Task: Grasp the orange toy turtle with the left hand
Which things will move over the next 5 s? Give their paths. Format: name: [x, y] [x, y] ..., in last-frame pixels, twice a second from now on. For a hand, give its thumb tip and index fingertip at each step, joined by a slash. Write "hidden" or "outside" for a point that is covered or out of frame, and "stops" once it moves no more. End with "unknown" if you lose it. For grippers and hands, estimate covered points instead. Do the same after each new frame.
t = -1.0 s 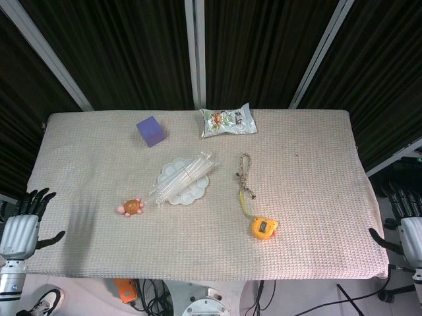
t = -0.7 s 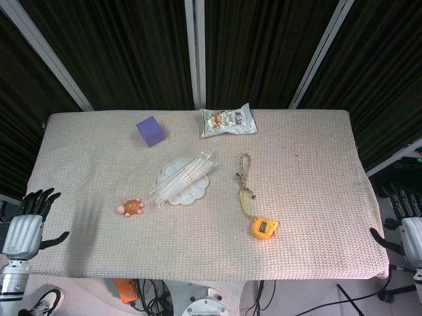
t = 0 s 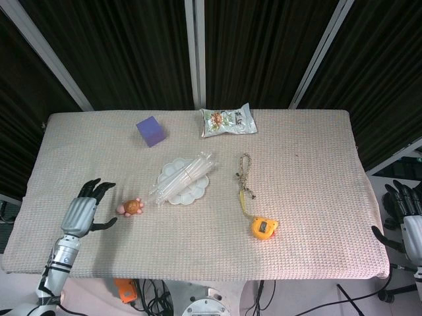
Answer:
orange toy turtle: [131, 207] [131, 207] [131, 207] [130, 207] [129, 208] [128, 208] [125, 208] [124, 211] stops
left hand: [117, 219]/[115, 184] [128, 217]/[129, 187] [130, 216]/[131, 194] [130, 212]/[130, 200] [129, 214]/[131, 195] [131, 216]/[132, 196] [131, 213]/[126, 202] [130, 215]/[124, 206] [130, 216]/[129, 202] [128, 209]/[125, 203] [127, 210]/[125, 206]

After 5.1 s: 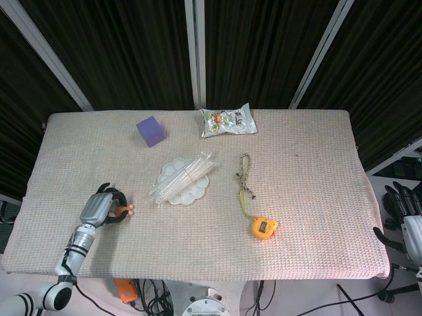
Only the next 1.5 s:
left hand: [127, 211]/[125, 206] [125, 213]/[125, 201] [123, 207]/[120, 203] [121, 218]/[118, 178]

